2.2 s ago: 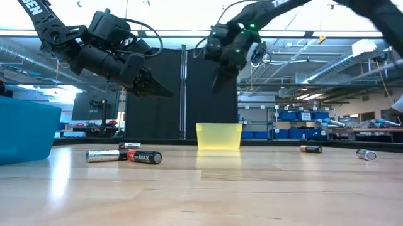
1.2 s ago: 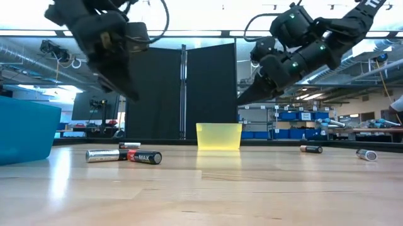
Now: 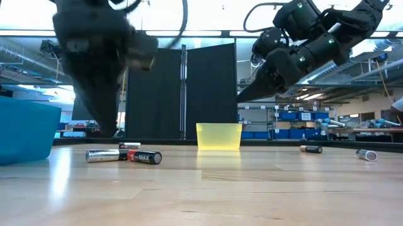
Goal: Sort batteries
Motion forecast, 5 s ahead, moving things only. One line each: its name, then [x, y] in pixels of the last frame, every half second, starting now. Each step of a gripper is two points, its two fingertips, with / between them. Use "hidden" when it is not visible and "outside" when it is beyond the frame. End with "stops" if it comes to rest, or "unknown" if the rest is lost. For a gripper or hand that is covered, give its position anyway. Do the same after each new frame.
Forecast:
silver and black battery: [106, 156] [106, 155] [106, 155] [67, 95] [37, 48] hidden hidden hidden hidden hidden hidden
robot's left gripper: [111, 133]/[113, 127] [111, 159]/[115, 160] [106, 163]/[107, 164] [119, 104]/[119, 105] [19, 55]/[16, 54] outside outside outside [4, 95]/outside [94, 87]/[94, 87] [179, 84]/[180, 84]
robot's right gripper: [236, 101]/[236, 101] [237, 99]/[237, 99] [236, 98]/[236, 98] [235, 96]/[235, 96] [235, 96]/[235, 96] [235, 96]/[235, 96] [235, 96]/[235, 96] [235, 96]/[235, 96] [235, 96]/[235, 96] [235, 96]/[235, 96] [258, 121]/[258, 121]

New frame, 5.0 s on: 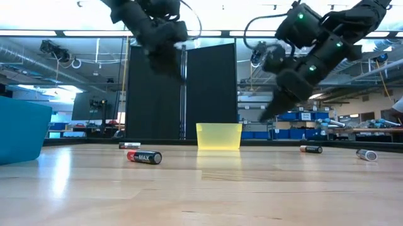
copper and black battery: [311, 149] [311, 149] [312, 147] [314, 137] hidden hidden hidden hidden hidden hidden hidden
robot's left gripper: [179, 84]/[180, 84] [206, 68]/[206, 68] [204, 72]/[204, 72] [203, 74]/[203, 74] [198, 82]/[198, 82] [199, 79]/[199, 79] [199, 80]/[199, 80] [199, 80]/[199, 80] [197, 87]/[197, 86] [143, 131]/[143, 131] [128, 140]/[128, 141]
robot's right gripper: [258, 121]/[258, 121] [313, 137]/[317, 137] [308, 153]/[313, 152] [312, 126]/[314, 126] outside outside outside outside outside [338, 104]/[339, 104] [297, 102]/[297, 102]

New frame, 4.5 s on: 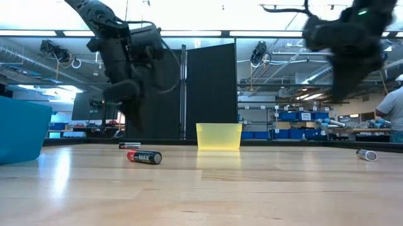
silver and black battery: [130, 146] [130, 146] [130, 146] [125, 143] [65, 107] [5, 72] hidden hidden hidden hidden hidden
robot's left gripper: [143, 131]/[143, 131] [128, 140]/[128, 141] [128, 147]/[127, 149] [128, 148]/[127, 148] [115, 102]/[112, 102] outside outside outside outside [38, 65]/[37, 65] [85, 49]/[85, 48]
robot's right gripper: [338, 104]/[339, 104] [297, 102]/[297, 102] [296, 102]/[296, 102] [293, 101]/[293, 101] [275, 92]/[276, 92] [262, 87]/[262, 87] [258, 86]/[258, 86] [257, 85]/[257, 85] [244, 61]/[244, 63] [191, 90]/[192, 91] [134, 129]/[150, 132]

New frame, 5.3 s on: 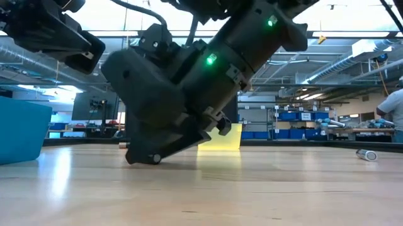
red and black MAX battery: [144, 157] [160, 156] [207, 75] [216, 114] [219, 125] [223, 136] [225, 142] [225, 144] [225, 145] hidden hidden
robot's left gripper: [87, 48]/[86, 48] [110, 33]/[110, 33] [141, 37]/[141, 37] [158, 26]/[158, 25] [164, 40]/[164, 40] [165, 44]/[165, 44] [164, 46]/[164, 46] [164, 49]/[164, 48] [164, 49]/[164, 49] [164, 50]/[164, 50] [156, 80]/[156, 79]
robot's right gripper: [134, 163]/[154, 161] [158, 157]/[163, 156] [208, 78]/[209, 78] [216, 112]/[216, 112] [224, 137]/[224, 137] [218, 133]/[218, 132] [220, 138]/[220, 138] [218, 138]/[218, 138] [217, 141]/[217, 140] [218, 132]/[218, 130] [218, 103]/[218, 103]

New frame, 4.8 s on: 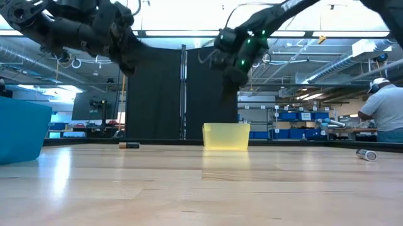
copper and black battery: [129, 146] [129, 146] [129, 146] [129, 146] [147, 120] [176, 77] [206, 34] [225, 15] [234, 11] [243, 4] [338, 37]
robot's left gripper: [163, 55]/[163, 55] [134, 106]/[134, 106] [123, 130]/[123, 130] [124, 146]/[126, 147] [123, 150]/[124, 150] [169, 93]/[169, 90] [197, 26]/[195, 23] [232, 19]/[231, 15] [234, 18]/[233, 15] [236, 34]/[233, 26] [236, 54]/[234, 48]
robot's right gripper: [219, 106]/[219, 106] [224, 98]/[224, 98] [235, 92]/[235, 93] [239, 87]/[238, 87] [248, 93]/[248, 94] [231, 78]/[231, 79] [228, 20]/[230, 29] [231, 1]/[233, 12] [232, 1]/[233, 5] outside [298, 35]/[298, 40]

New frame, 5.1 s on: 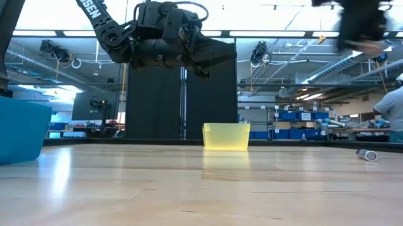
silver battery: [366, 155] [366, 155] [366, 155] [366, 155] [366, 155] [366, 155] [367, 155] [367, 155] [339, 144] [269, 118] [205, 48]
robot's left gripper: [236, 55]/[234, 49] [230, 36]/[228, 31] [227, 36]/[224, 31] [208, 36]/[206, 31] [168, 37]/[168, 36] [160, 48]/[160, 47] [156, 55]/[155, 54] [156, 54]/[155, 53] [156, 54]/[155, 53] [155, 54]/[155, 53] [170, 42]/[168, 40]
robot's right gripper: [332, 46]/[333, 51] outside outside outside outside [347, 96]/[367, 97] [348, 138]/[368, 138] [350, 160]/[365, 160] [343, 156]/[349, 156] [265, 119]/[269, 120] [201, 41]/[203, 44]

